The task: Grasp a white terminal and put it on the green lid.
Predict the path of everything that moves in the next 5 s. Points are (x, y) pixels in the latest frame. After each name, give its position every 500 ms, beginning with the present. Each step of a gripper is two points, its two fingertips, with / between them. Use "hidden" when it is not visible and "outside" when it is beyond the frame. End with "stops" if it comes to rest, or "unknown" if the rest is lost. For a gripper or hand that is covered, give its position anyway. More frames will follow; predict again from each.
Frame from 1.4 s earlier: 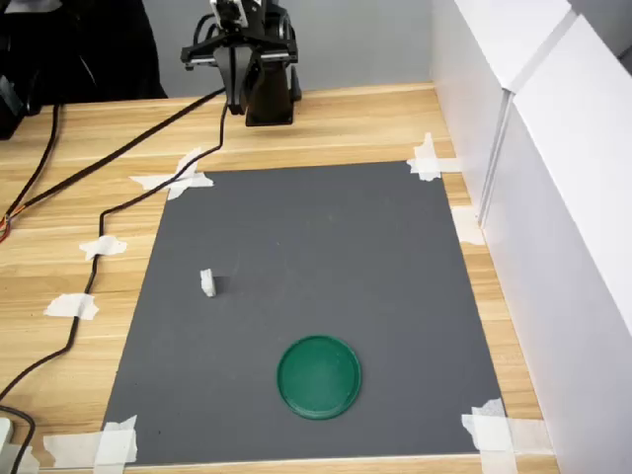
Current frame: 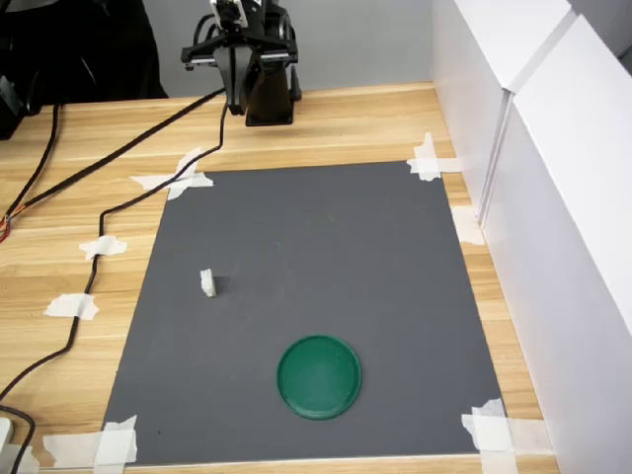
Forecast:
gripper: (239, 113)/(239, 113) (239, 113)/(239, 113) (238, 106)/(238, 106) (243, 74)/(243, 74) (224, 91)/(211, 93) (253, 139)/(189, 149) (232, 206)/(164, 220) (257, 247)/(196, 266) (260, 261)/(201, 280) (257, 239)/(198, 259) (220, 241)/(156, 257)

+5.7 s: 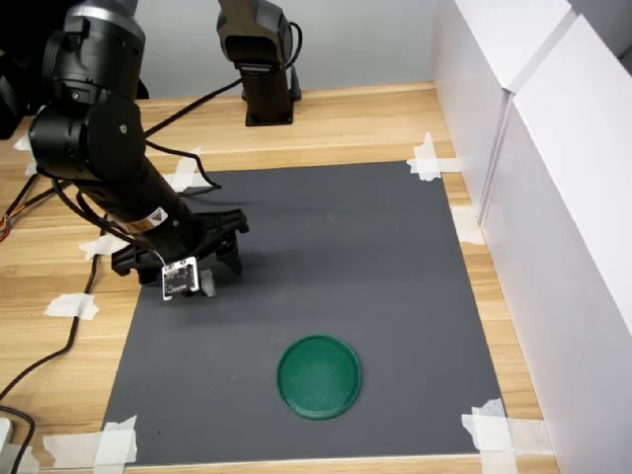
white terminal block: (207, 282) (209, 282) (260, 312) (300, 342) hidden (281, 330) (281, 330) (281, 330) (283, 326) (297, 338) (301, 359)
gripper: (241, 266)/(185, 286) (232, 273)/(199, 287) (268, 296)/(259, 300) (307, 335)/(296, 341) (327, 334)/(276, 361) (299, 287)/(250, 312) (297, 302)/(249, 325) (302, 317)/(257, 339) (297, 318)/(266, 333) (317, 334)/(281, 352) (320, 345)/(279, 366)

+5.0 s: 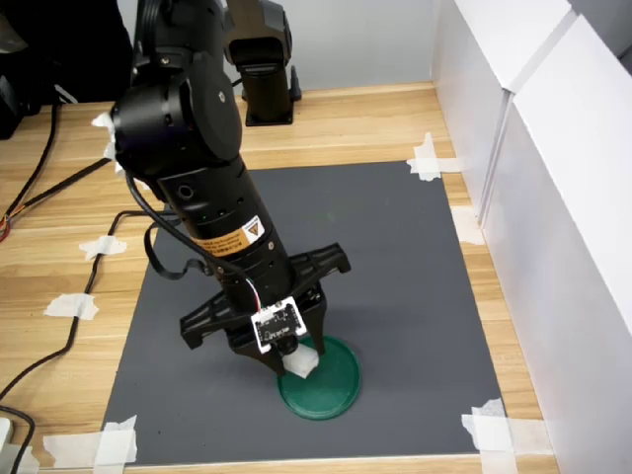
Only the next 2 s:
white terminal block: (301, 360) (312, 357) (322, 353) (331, 350) (331, 350)
gripper: (321, 345)/(279, 366) (318, 322)/(262, 349) (206, 225)/(204, 225) (188, 130)/(188, 130) (227, 124)/(227, 124)

